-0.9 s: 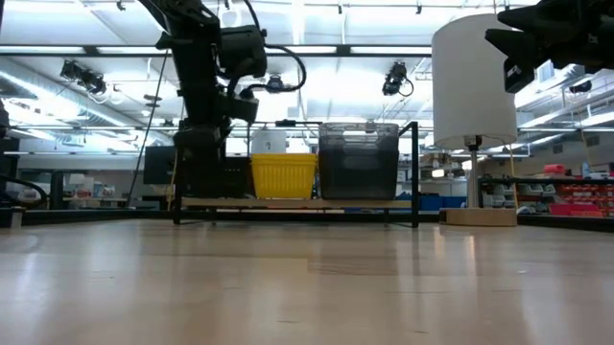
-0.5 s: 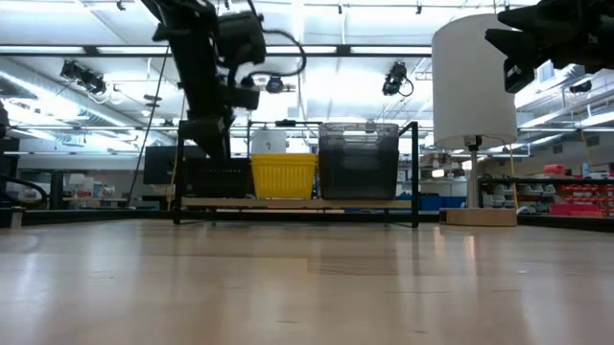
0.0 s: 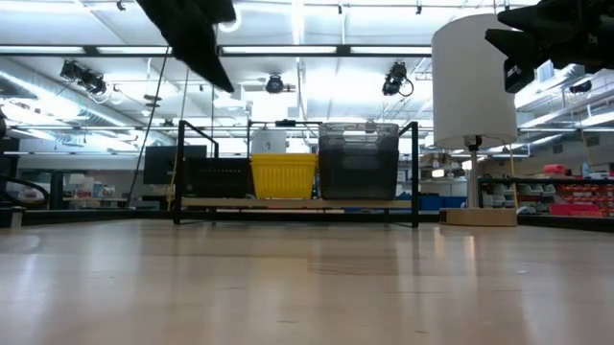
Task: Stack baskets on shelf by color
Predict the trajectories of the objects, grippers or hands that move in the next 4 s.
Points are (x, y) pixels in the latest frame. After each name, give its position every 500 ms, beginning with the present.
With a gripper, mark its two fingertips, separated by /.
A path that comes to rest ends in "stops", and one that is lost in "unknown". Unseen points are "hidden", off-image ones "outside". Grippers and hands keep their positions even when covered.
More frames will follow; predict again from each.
robot's left gripper: (235, 94)/(233, 92) (219, 80)/(216, 77) (186, 58)/(186, 57) (162, 70)/(162, 70) (153, 92)/(150, 88) stops

